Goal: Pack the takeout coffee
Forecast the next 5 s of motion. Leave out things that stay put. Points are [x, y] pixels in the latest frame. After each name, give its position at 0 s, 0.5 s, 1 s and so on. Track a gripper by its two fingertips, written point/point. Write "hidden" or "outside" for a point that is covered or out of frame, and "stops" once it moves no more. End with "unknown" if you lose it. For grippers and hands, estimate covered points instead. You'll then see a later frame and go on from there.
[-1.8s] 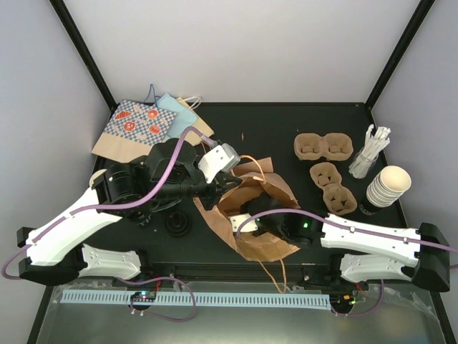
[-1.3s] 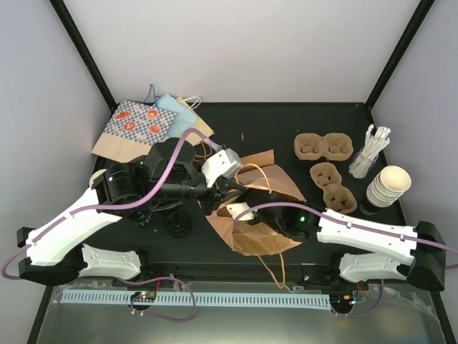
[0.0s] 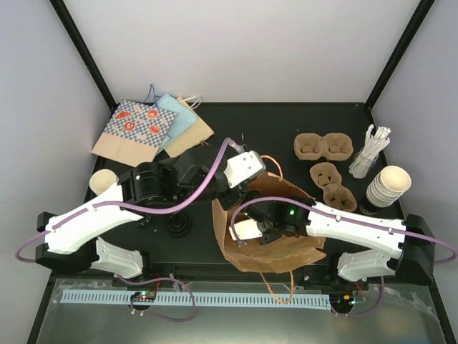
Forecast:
brown paper bag: [265, 222] [264, 218] [270, 215] [280, 216] [283, 218] [277, 217] [263, 210] [255, 193] [250, 171] [254, 159] [243, 147]
robot's left gripper: [254, 175]/[254, 176] [253, 179]/[253, 180] [257, 191]/[257, 192] [253, 187]/[254, 188] [249, 178]/[249, 179] [250, 174]/[250, 175] [243, 180]/[243, 180] [234, 167]/[234, 167] [227, 144]/[227, 144] [228, 132]/[228, 132] [222, 125]/[229, 125]
robot's right gripper: [253, 226]/[253, 226] [252, 214]/[252, 214] [247, 191]/[247, 191] [250, 197]/[250, 197] [254, 222]/[253, 222] [255, 223]/[255, 223] [254, 208]/[254, 208] [252, 185]/[252, 185] [299, 141]/[300, 141] [317, 152]/[325, 150] [312, 169]/[337, 172]

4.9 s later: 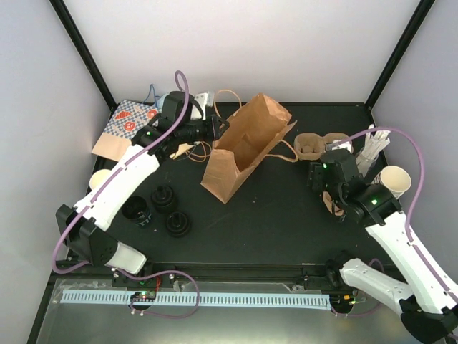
brown paper bag: [245, 148] [232, 145] stops
cardboard cup carrier: [333, 188] [333, 188] [333, 188] [333, 188] [333, 188] [333, 188] [333, 189] [329, 189] [325, 165] [316, 121] [305, 97]
robot's left gripper: [224, 125]/[228, 125] [203, 119]/[222, 122] [180, 129]/[204, 137] [172, 139]/[197, 146] [170, 141]/[195, 147] [168, 140]/[193, 146] [168, 140]/[193, 146] [167, 141]/[192, 147] [168, 142]/[193, 148] [175, 132]/[200, 137] [187, 125]/[208, 129]
robot's right gripper: [313, 166]/[336, 167] [315, 174]/[336, 183] [327, 168]/[344, 181] [329, 173]/[344, 186] [327, 181]/[340, 192] [328, 182]/[337, 191] [328, 185]/[335, 192] [327, 187]/[332, 193] [320, 165]/[326, 170] [318, 122]/[325, 124] [307, 99]/[313, 98]

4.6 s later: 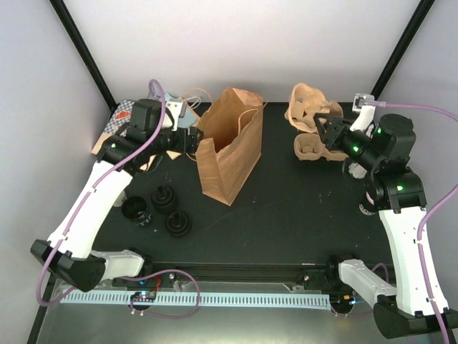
brown paper bag: [229, 145] [229, 145] [228, 145] [232, 162] [235, 167] [240, 172] [244, 171] [243, 175] [247, 177] [245, 182] [243, 185]
cardboard cup carrier: [313, 109] [302, 92] [286, 87] [270, 114] [250, 150] [241, 166] [242, 169] [240, 172] [241, 173] [242, 177] [244, 181]
robot's left gripper: [178, 130]/[202, 134] [190, 121]/[207, 124] [204, 123]/[204, 123] [207, 138]/[208, 138] [211, 143]/[211, 144] [214, 146]/[214, 146] [218, 148]/[218, 149] [223, 152]/[223, 152] [228, 157]/[228, 157] [231, 160]/[231, 160] [234, 158]/[234, 159]
robot's right gripper: [316, 116]/[322, 117] [305, 97]/[310, 97] [294, 91]/[298, 90] [279, 116]/[284, 112] [259, 151]/[262, 145] [248, 166]/[252, 161] [245, 169]/[251, 163] [241, 175]/[247, 169] [243, 174]/[250, 169] [244, 174]/[249, 169] [243, 181]/[249, 177]

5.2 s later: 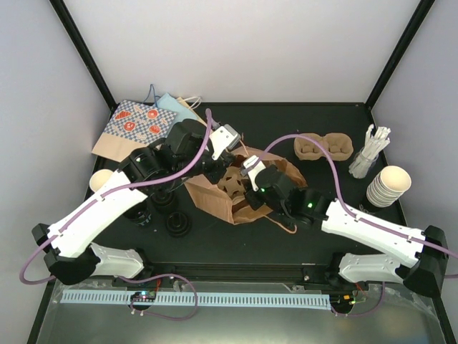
brown paper bag: [243, 185] [253, 191] [252, 197] [250, 202] [248, 206] [251, 209] [255, 213] [260, 216] [259, 218] [256, 218] [259, 211]
cardboard cup carrier: [245, 183] [249, 183] [249, 190] [248, 194] [247, 197] [248, 198] [250, 201] [252, 203] [251, 205] [248, 206] [253, 212]
robot's left gripper: [234, 158]/[234, 158] [240, 160]/[240, 160] [240, 162]/[241, 162] [244, 170]/[244, 171] [242, 175]/[242, 176] [241, 177]/[241, 177] [234, 167]/[234, 168] [237, 175]/[237, 175] [241, 190]/[241, 190] [239, 192]/[240, 192] [238, 194]/[239, 195]
robot's right gripper: [243, 182]/[248, 177] [243, 186]/[249, 181] [243, 193]/[249, 189] [239, 193]/[245, 189] [236, 193]/[242, 190] [238, 197]/[244, 193] [253, 208]/[258, 204] [254, 213]/[260, 209] [244, 206]/[251, 202] [240, 216]/[257, 204] [237, 213]/[260, 194]

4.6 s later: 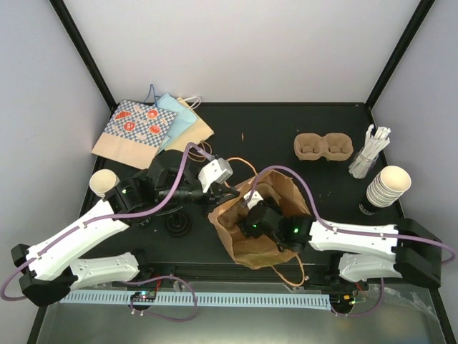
brown paper bag: [259, 219] [259, 209] [259, 196] [264, 195] [262, 186] [254, 174] [246, 161] [244, 156] stops
cardboard cup carrier: [250, 209] [254, 213] [256, 211] hidden [261, 192] [255, 184] hidden hidden hidden hidden hidden
robot's left gripper: [239, 193]/[239, 194] [237, 189]/[237, 190] [234, 170]/[234, 171] [232, 162]/[233, 162] [238, 157]/[239, 157] [229, 148]/[229, 148] [220, 135]/[221, 135] [210, 128]/[222, 130] [183, 135]/[207, 142] [168, 171]/[193, 177] [167, 184]/[192, 190]
robot's right gripper: [238, 218]/[260, 202] [238, 211]/[261, 191] [237, 190]/[263, 168] [281, 150]/[317, 141] [303, 141]/[342, 140] [327, 147]/[366, 151] [325, 155]/[363, 158] [306, 158]/[340, 158] [297, 165]/[330, 164] [289, 163]/[321, 163] [298, 158]/[331, 161]

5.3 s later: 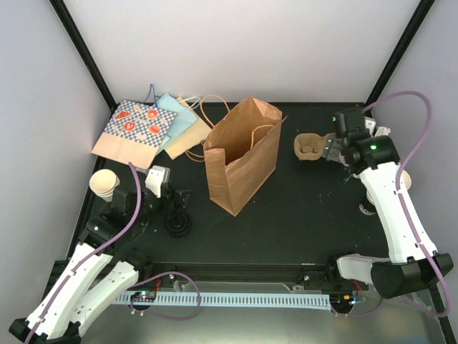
black paper coffee cup: [391, 183] [391, 183] [391, 183] [391, 183] [391, 183] [394, 180] [405, 169] [400, 148] [335, 158] [303, 189] [292, 200]
robot's right gripper: [336, 147]/[364, 157] [386, 155]/[402, 167] [384, 166]/[398, 176] [380, 169]/[390, 176] [383, 171]/[386, 174] [388, 171]/[388, 171] [406, 154]/[407, 154] [397, 131]/[397, 131] [336, 142]/[336, 143] [299, 183]/[299, 182] [288, 195]/[288, 195]

